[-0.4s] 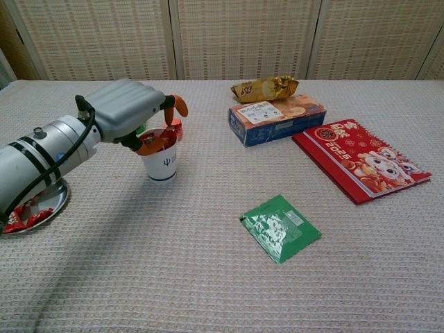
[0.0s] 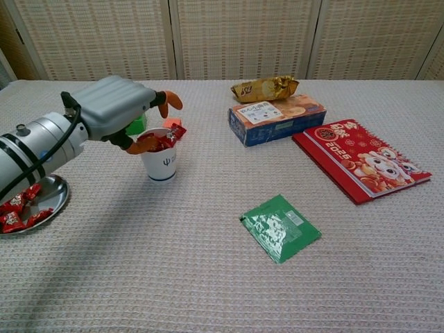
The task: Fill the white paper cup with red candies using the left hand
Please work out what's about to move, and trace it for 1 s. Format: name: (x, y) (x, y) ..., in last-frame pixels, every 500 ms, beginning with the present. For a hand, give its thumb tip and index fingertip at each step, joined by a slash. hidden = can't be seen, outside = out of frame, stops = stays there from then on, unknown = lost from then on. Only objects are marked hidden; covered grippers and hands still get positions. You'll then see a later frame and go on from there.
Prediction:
left robot hand: (156, 140)/(180, 108) (74, 148)/(106, 101) outside

